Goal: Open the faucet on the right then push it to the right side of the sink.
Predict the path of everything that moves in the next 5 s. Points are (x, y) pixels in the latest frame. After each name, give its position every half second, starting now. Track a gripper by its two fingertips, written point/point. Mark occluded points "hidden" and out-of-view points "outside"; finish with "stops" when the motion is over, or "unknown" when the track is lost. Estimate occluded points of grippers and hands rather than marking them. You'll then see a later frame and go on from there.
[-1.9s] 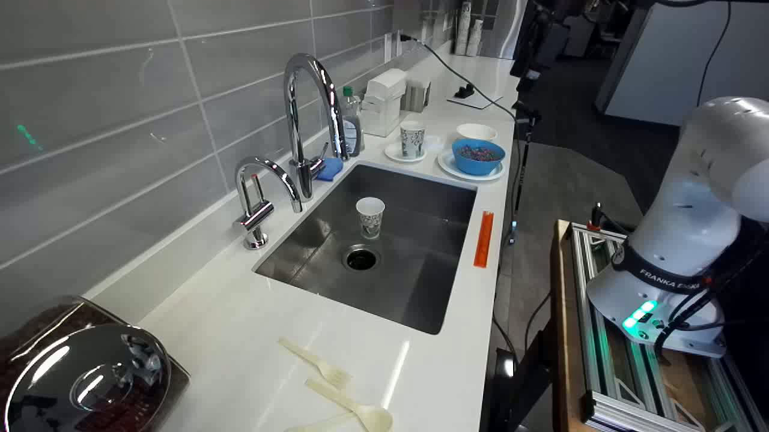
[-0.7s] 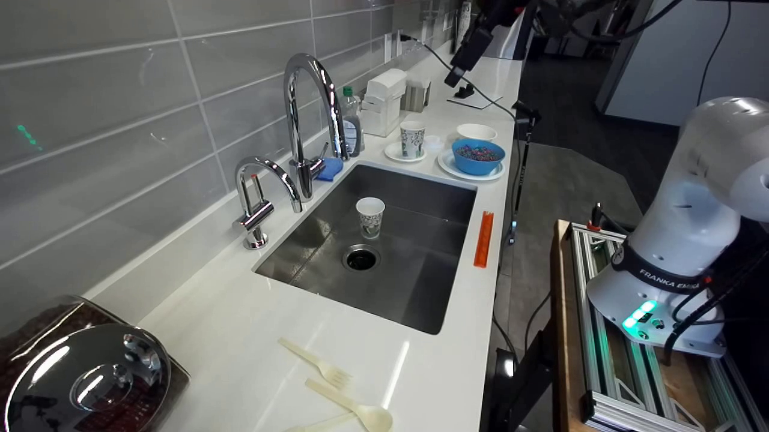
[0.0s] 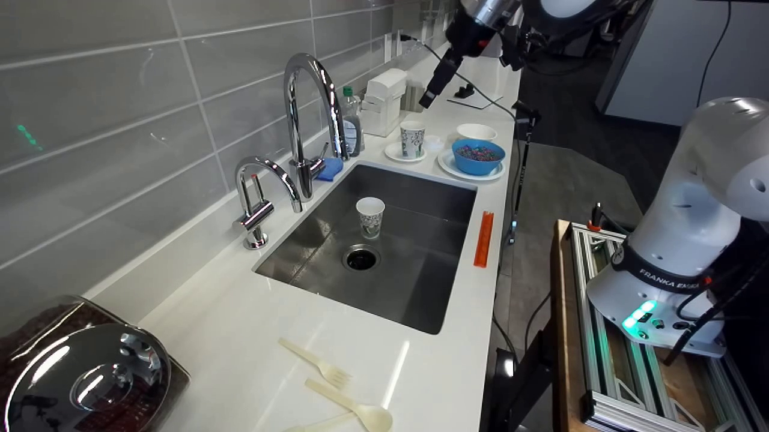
gripper: (432, 88)/(423, 105) (426, 87)/(413, 104) (417, 111)/(399, 124) (415, 108)/(397, 121) (375, 136)/(358, 151) (360, 140)/(342, 155) (362, 141)/(345, 156) (355, 142)/(337, 156) (351, 141)/(333, 154) stops

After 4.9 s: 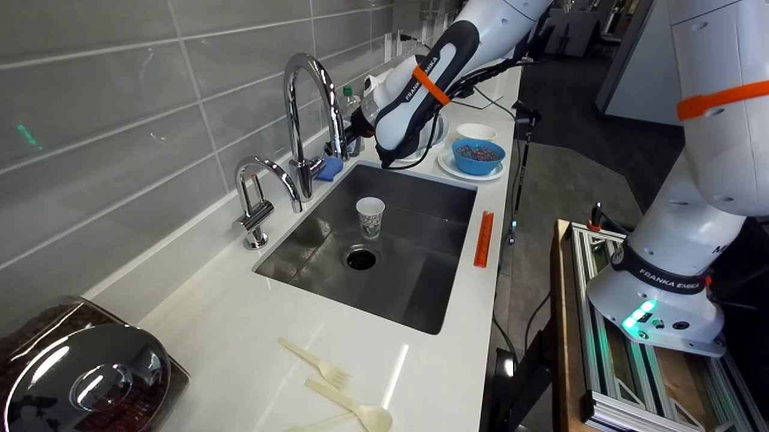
gripper: (346, 140)/(328, 153) (343, 138)/(325, 150) (337, 139)/(321, 149) (337, 138)/(321, 148) (337, 138)/(321, 147) (336, 138)/(321, 147) (332, 140)/(320, 147) (330, 141)/(322, 146) (337, 137)/(321, 146) stops

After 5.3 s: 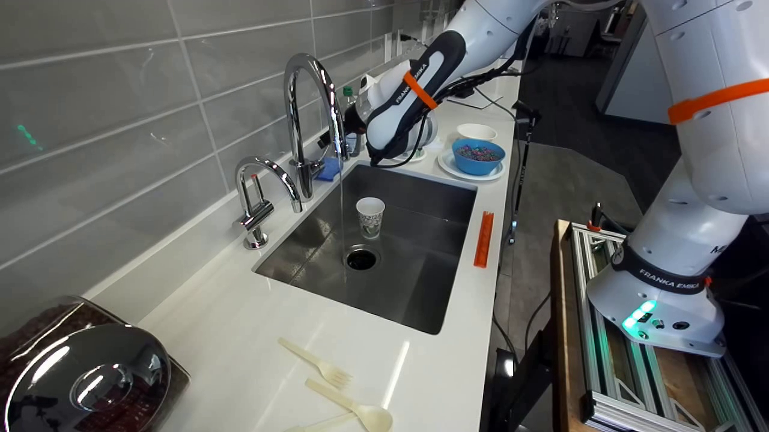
gripper: (339, 135)/(320, 146) (351, 134)/(332, 145) (356, 137)/(338, 151) (367, 143)/(352, 159) (372, 142)/(356, 158) (367, 125)/(351, 142) (370, 124)/(354, 140) (371, 136)/(356, 152) (372, 130)/(358, 145) (361, 117)/(346, 131) (351, 118)/(337, 132)

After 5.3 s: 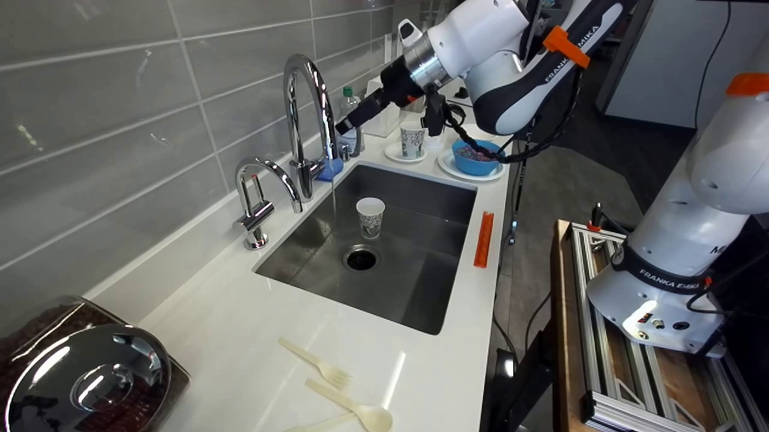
gripper: (353, 117)/(339, 131) (356, 119)/(342, 133) (354, 117)/(340, 130) (351, 115)/(338, 128) (339, 114)/(325, 134) (341, 87)/(322, 112) (339, 93)/(321, 119) (344, 100)/(323, 126) (348, 106)/(327, 130) (356, 102)/(335, 126) (362, 99)/(342, 123)

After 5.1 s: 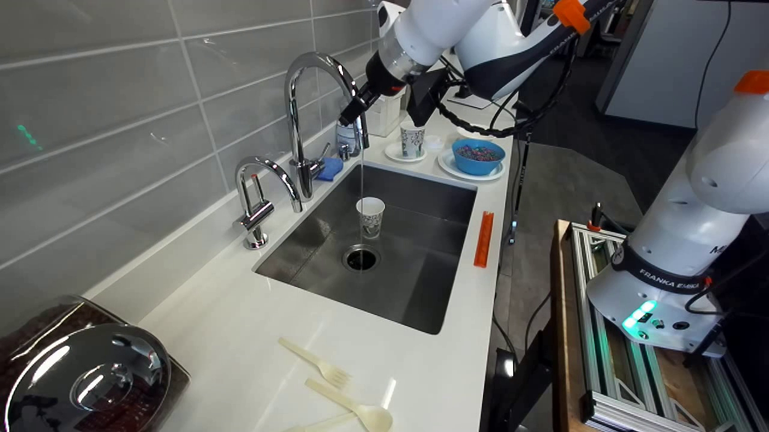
gripper: (363, 99)/(343, 122) (369, 95)/(350, 119) (376, 92)/(356, 115) (380, 86)/(360, 109) (381, 82)/(360, 104) (381, 79)/(360, 101) (381, 77)/(361, 99) (381, 75)/(361, 96) (379, 75)/(358, 96) (378, 79)/(358, 99) (397, 108)/(379, 126)

